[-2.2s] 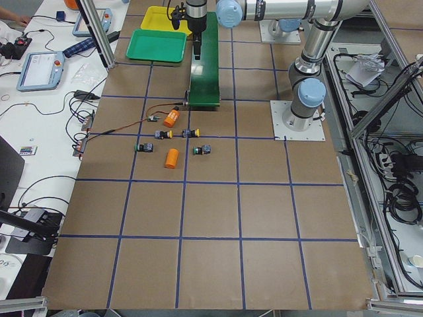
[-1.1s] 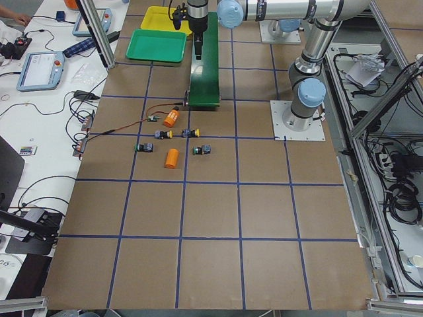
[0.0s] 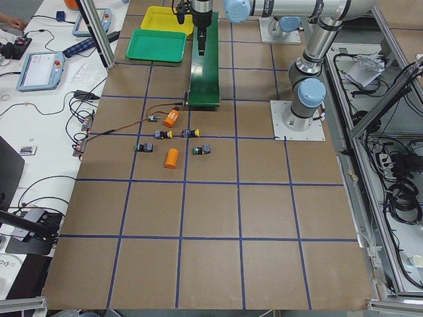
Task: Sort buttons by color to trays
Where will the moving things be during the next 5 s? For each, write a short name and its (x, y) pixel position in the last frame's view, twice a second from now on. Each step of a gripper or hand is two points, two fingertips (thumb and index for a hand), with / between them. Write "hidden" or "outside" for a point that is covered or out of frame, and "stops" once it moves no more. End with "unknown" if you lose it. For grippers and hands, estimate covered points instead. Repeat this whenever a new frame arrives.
human hand: (20, 29)/(26, 27) (15, 32)/(20, 31) (10, 34)/(15, 33) (6, 36)/(11, 34) stops
robot's left gripper: (201, 56)/(202, 42) (204, 55)/(204, 41) (202, 62)/(201, 48) (196, 83)/(194, 68) (181, 109)/(182, 94) (173, 135)/(178, 119) (168, 150)/(173, 134) (168, 159)/(173, 143) (167, 163)/(171, 147) stops

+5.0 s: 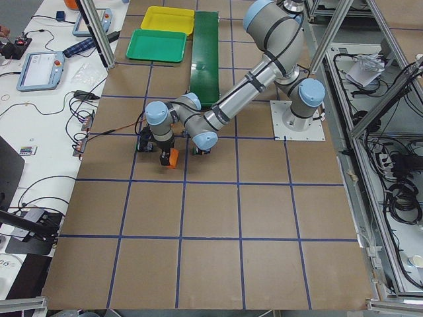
plain orange cylinder: (172, 158) (172, 158) (173, 151) (173, 128) (182, 109) (195, 90) (199, 87) (200, 90) (201, 88) (201, 87) (202, 85)
robot's left gripper: (169, 165)/(172, 148) (169, 166)/(173, 150) (170, 165)/(173, 150) (170, 141)/(172, 126) (181, 103)/(181, 89) (195, 93)/(194, 80) (198, 94)/(198, 82) (198, 96)/(199, 84) (201, 96)/(202, 83) (195, 87)/(195, 73) (175, 92)/(177, 78)

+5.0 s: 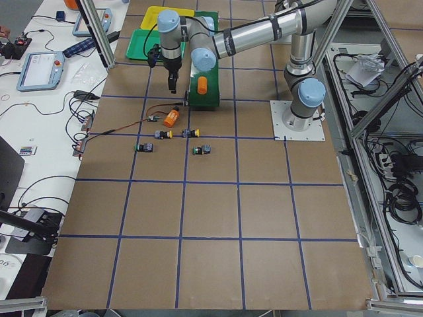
plain orange cylinder: (202, 85) hidden hidden hidden (202, 73) (202, 71) (203, 68) (203, 66) (203, 64) (203, 61) (203, 59)
orange cylinder with white lettering: (171, 118) (171, 118) (171, 118) (171, 118) (172, 118) (172, 118) (173, 118) (172, 116) (170, 114) (179, 107) (192, 97)
robot's left gripper: (176, 92)/(177, 78) (159, 112)/(164, 99) (157, 120)/(162, 107) (163, 121)/(168, 108) (165, 122)/(170, 109) (166, 124)/(171, 110) (168, 125)/(173, 112) (169, 126)/(175, 112) (166, 122)/(171, 109) (173, 103)/(177, 90) (197, 92)/(198, 79)

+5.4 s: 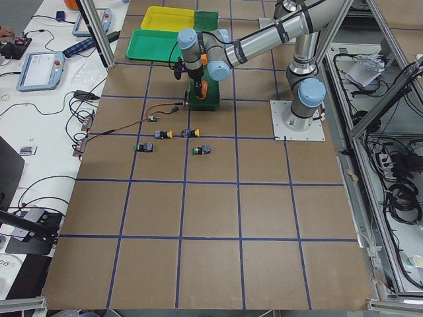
plain orange cylinder: (203, 57) (203, 55) (204, 53) (204, 50) (204, 48) (204, 46) (204, 43) (204, 41) (204, 39) (204, 38) hidden
yellow push button: (191, 133) (191, 133) (191, 133) (191, 133) (191, 133) (191, 133) (191, 133) (191, 133) (191, 133) (192, 128) (195, 113)
robot's left gripper: (201, 97)/(201, 85) (201, 98)/(202, 86) (202, 95)/(202, 81) (200, 77)/(200, 62) (208, 65)/(208, 51) (203, 82)/(203, 69) (194, 116)/(193, 101) (190, 133)/(189, 118) (189, 138)/(188, 125) (189, 137)/(189, 129) (189, 122)/(188, 116)

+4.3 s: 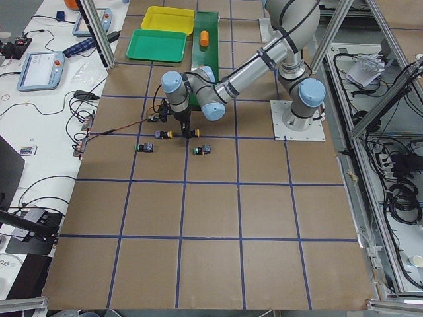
plain orange cylinder: (204, 38) hidden hidden hidden (204, 29) (204, 27) (204, 25) (204, 23) (204, 21) stops
orange cylinder with white lettering: hidden hidden hidden (202, 65) (203, 63) (203, 61) (203, 60) hidden hidden hidden (204, 50)
yellow push button: (191, 133) (194, 119) (196, 104) (199, 90) (201, 92) (202, 92) (202, 91) (202, 89) hidden hidden hidden
robot's left gripper: (189, 139)/(188, 127) (189, 130)/(188, 125) (190, 104)/(189, 99) (196, 92)/(196, 88) (199, 96)/(199, 91) (201, 97)/(201, 92) (194, 95)/(195, 82) (174, 97)/(175, 83) (161, 123)/(162, 109) (159, 132)/(161, 118) (157, 135)/(158, 122)

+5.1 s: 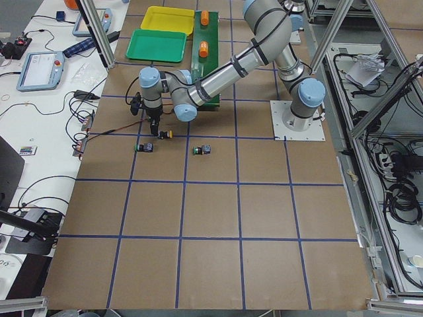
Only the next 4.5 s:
plain orange cylinder: (205, 18) (205, 16) (205, 14) (205, 12) stops
orange cylinder with white lettering: (204, 50) (204, 47) (204, 45) (204, 42) (204, 40) (204, 38) (204, 36) (204, 33) (204, 31) (204, 29)
yellow push button: (163, 135) (163, 133) (163, 132) (163, 131) (163, 124) (166, 114) (175, 99) (189, 94) (196, 92) (197, 92)
robot's left gripper: (157, 138)/(158, 124) (160, 141)/(161, 127) (162, 140)/(163, 129) (162, 136)/(163, 130) (163, 132)/(163, 126) (163, 120)/(164, 113) (177, 100)/(178, 94) (194, 98)/(194, 91) stops

